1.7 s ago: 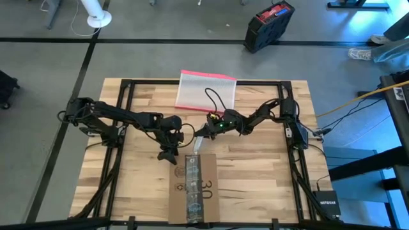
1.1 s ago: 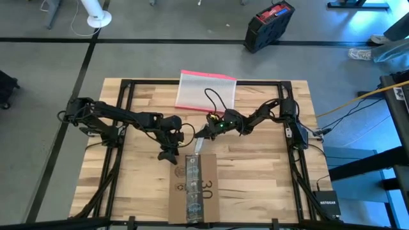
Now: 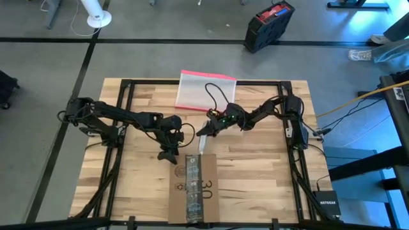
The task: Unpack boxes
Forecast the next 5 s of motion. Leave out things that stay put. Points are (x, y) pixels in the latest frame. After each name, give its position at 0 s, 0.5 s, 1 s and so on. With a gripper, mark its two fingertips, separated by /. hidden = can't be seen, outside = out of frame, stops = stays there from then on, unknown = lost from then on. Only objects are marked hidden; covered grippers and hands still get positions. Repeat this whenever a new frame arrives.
white utility knife: (204, 137) (201, 137) (198, 137) (197, 137) (197, 138) (198, 138) (199, 139) (198, 137) (193, 139) (194, 140) (197, 139)
robot's right gripper: (197, 134)/(197, 135) (190, 133)/(191, 134) (190, 134)/(190, 134) (189, 136)/(190, 136) (191, 139)/(191, 139) (192, 141)/(193, 141) (192, 138)/(193, 138) (191, 134)/(191, 135) (186, 138)/(186, 138) stops

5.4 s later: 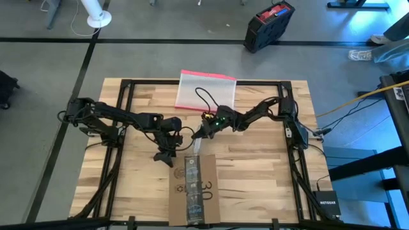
white utility knife: (199, 139) (193, 137) (191, 140) (194, 140) (197, 141) (199, 141) (197, 140) (195, 140) stops
robot's right gripper: (192, 139)/(192, 140) (187, 134)/(187, 135) (185, 138)/(185, 139) (186, 141)/(187, 141) (193, 140)/(193, 141) (195, 141)/(195, 142) (190, 140)/(191, 140) (187, 138)/(187, 139) (184, 138)/(185, 138) (182, 142)/(183, 142) (187, 140)/(187, 141)

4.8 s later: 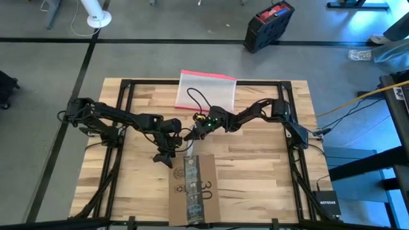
taped cardboard box: (193, 190) (194, 190) (193, 190) (192, 186) (190, 166) (187, 146) stops
white utility knife: (190, 141) (194, 141) (201, 139) (203, 138) (205, 147) (208, 155) (211, 159) (214, 162) (215, 151) (217, 142) (212, 131)
robot's left gripper: (174, 165)/(171, 170) (174, 164)/(171, 170) (173, 165)/(170, 170) (174, 163)/(171, 169) (172, 149)/(171, 155) (172, 117)/(174, 123) (165, 135)/(166, 141) (178, 138)/(178, 146) (174, 141)/(175, 148) (169, 127)/(171, 135) (163, 148)/(165, 153)
robot's right gripper: (185, 141)/(185, 142) (189, 140)/(190, 141) (196, 138)/(197, 138) (195, 132)/(194, 133) (199, 132)/(198, 133) (201, 154)/(200, 155) (210, 171)/(210, 172) (209, 166)/(207, 166) (204, 158)/(203, 157) (212, 141)/(213, 139) (211, 127)/(212, 125)

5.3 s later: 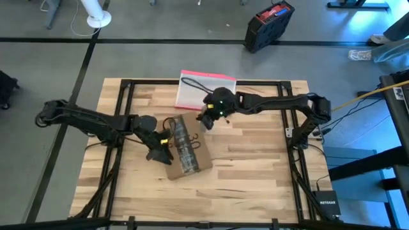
taped cardboard box: (183, 146) (184, 146) (184, 146) (180, 155) (174, 160) (174, 161) (177, 163) (180, 166) (183, 168) (185, 170) (186, 170)
white utility knife: (206, 123) (207, 142) (208, 157) (216, 152) (211, 131) (205, 153) (203, 147) (203, 134) (203, 131) stops
robot's left gripper: (173, 160)/(171, 164) (170, 135)/(171, 141) (171, 128)/(172, 133) (160, 150)/(160, 154) (169, 155)/(167, 158) (169, 135)/(170, 140) (168, 140)/(169, 143) (163, 151)/(164, 154) (163, 169)/(162, 172) (162, 178)/(161, 182) (164, 170)/(165, 176)
robot's right gripper: (197, 119)/(198, 118) (200, 147)/(200, 145) (201, 158)/(201, 156) (211, 149)/(211, 147) (203, 131)/(203, 129) (199, 161)/(198, 159) (196, 156)/(196, 154) (199, 126)/(199, 124) (199, 134)/(199, 131) (198, 127)/(198, 125) (198, 125)/(199, 123)

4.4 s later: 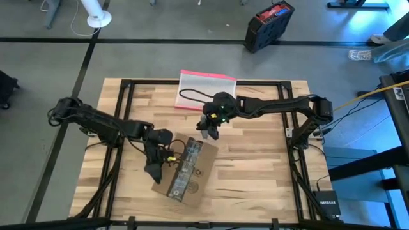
taped cardboard box: (185, 170) (186, 170) (186, 170) (187, 173) (188, 178) (185, 182) (183, 185) stops
white utility knife: (204, 129) (204, 129) (203, 128) (202, 134) (199, 139) (197, 136) (203, 135) (215, 148) (214, 177) (207, 194) (207, 188)
robot's left gripper: (161, 179)/(159, 183) (163, 170)/(164, 176) (153, 164)/(157, 170) (160, 185)/(163, 190) (158, 195)/(160, 200) (152, 195)/(154, 200) (155, 176)/(157, 181) (166, 151)/(167, 158) (167, 142)/(166, 149) (165, 148)/(162, 155) (169, 139)/(167, 146)
robot's right gripper: (197, 129)/(197, 126) (198, 125)/(199, 123) (198, 124)/(199, 122) (194, 136)/(195, 134) (192, 140)/(192, 138) (188, 146)/(188, 144) (197, 130)/(197, 128) (212, 153)/(212, 151) (206, 183)/(206, 181) (198, 193)/(198, 191) (201, 196)/(201, 193)

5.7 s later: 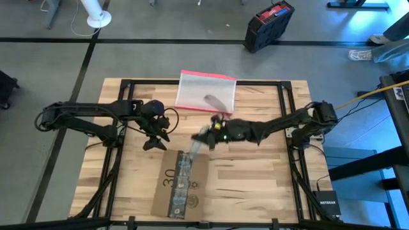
taped cardboard box: (181, 185) (181, 185) (181, 185) (181, 185) (181, 186) (184, 188) (186, 189) stops
white utility knife: (198, 142) (192, 137) (186, 133) (185, 132) (184, 135) (184, 136) (184, 137) (182, 138) (181, 139) (183, 139) (187, 139)
robot's left gripper: (169, 142)/(166, 149) (170, 143)/(168, 152) (172, 149)/(170, 157) (171, 150)/(169, 158) (172, 150)/(169, 158) (171, 154)/(168, 162) (173, 159)/(169, 166) stops
robot's right gripper: (192, 138)/(192, 138) (190, 126)/(191, 127) (180, 129)/(180, 129) (180, 128)/(180, 129) (179, 133)/(180, 133) (179, 134)/(180, 135) (179, 135)/(180, 135) (174, 137)/(175, 138) (175, 140)/(175, 140) (179, 140)/(180, 140) (183, 140)/(184, 140)

